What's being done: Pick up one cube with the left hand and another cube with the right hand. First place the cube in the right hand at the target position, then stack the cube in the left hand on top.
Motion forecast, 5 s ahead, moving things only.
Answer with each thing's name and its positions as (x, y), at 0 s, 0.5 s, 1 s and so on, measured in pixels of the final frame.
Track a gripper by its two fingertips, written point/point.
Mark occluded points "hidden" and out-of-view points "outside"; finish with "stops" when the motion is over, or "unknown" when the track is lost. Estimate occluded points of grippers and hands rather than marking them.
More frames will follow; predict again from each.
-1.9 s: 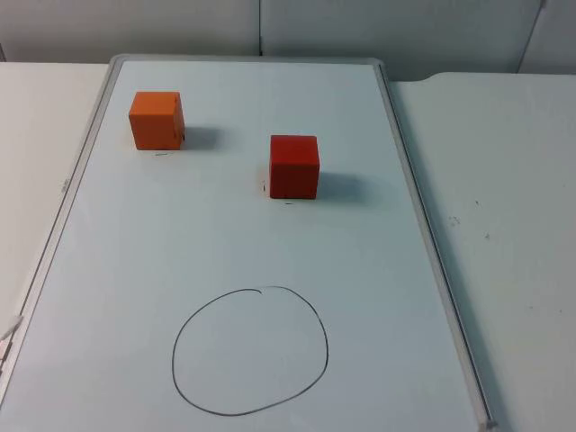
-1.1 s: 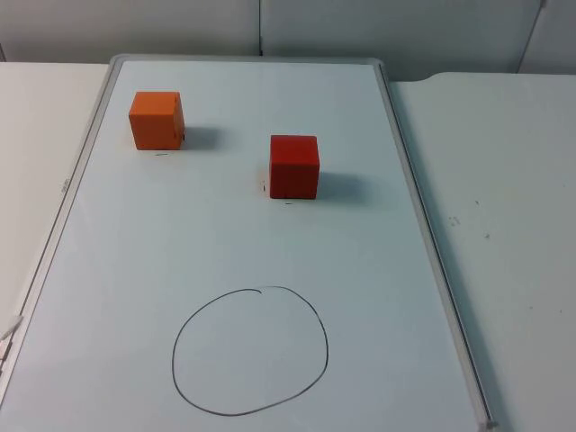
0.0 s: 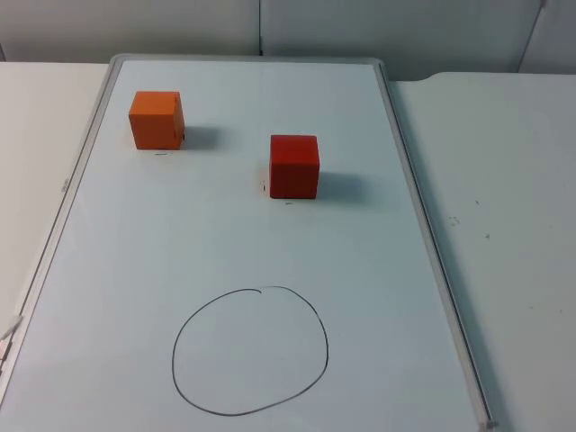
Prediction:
robot's left gripper: outside outside outside (132, 61)/(198, 61) (140, 115)/(202, 116) (143, 124)/(202, 125) (150, 114)/(186, 116) outside outside outside outside

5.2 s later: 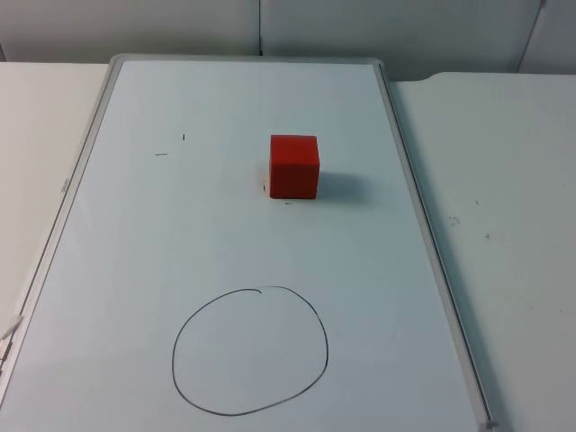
red cube: (294, 166) (294, 166) (294, 166) (294, 166) (294, 166) (295, 161) (297, 126) hidden hidden hidden (532, 189)
robot's right gripper: outside outside outside (262, 99)/(342, 107) (255, 137)/(328, 147) (270, 163)/(312, 169) (268, 90)/(310, 92) outside outside outside (527, 224)/(562, 174)

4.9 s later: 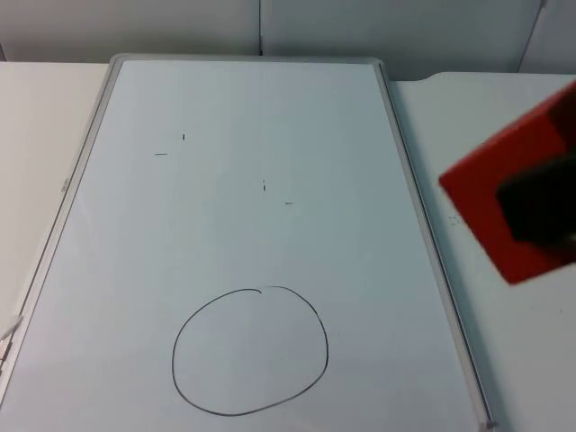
red cube: (535, 183) (516, 230) (431, 270) (301, 305) (254, 328) (262, 335) stops
robot's right gripper: (541, 169)/outside (513, 292)/(548, 238) (367, 268)/(414, 221) (231, 310)/(276, 267) (238, 352)/(277, 314) (232, 367)/(271, 332) (231, 369)/(270, 334) (194, 288)/(265, 239) outside outside outside

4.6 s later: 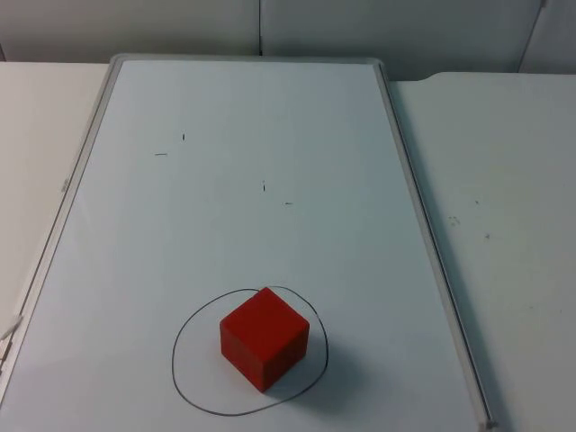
orange cube: hidden hidden (43, 51) (139, 132) (238, 242) (254, 281) (258, 290) (258, 301) (239, 301) (243, 299) (251, 302)
robot's left gripper: outside outside outside (210, 121)/(261, 139) (258, 242)/(304, 267) (253, 268)/(297, 293) (253, 268)/(297, 292) (267, 279)/(312, 306) (235, 289)/(279, 316) (241, 286)/(285, 313) (251, 292)/(294, 321)

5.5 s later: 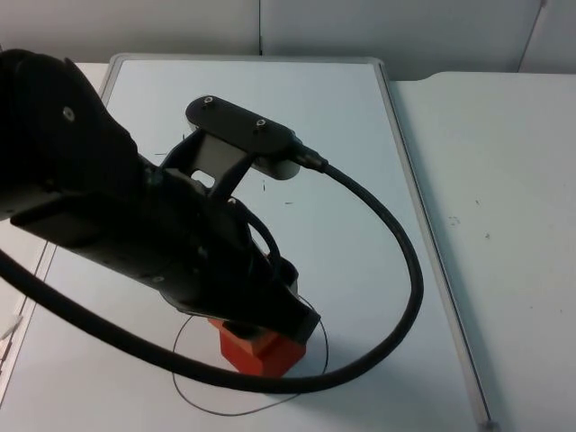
robot's left gripper: (251, 290)/(294, 318) (241, 287)/(306, 329) (254, 217)/(328, 258) outside outside outside stops

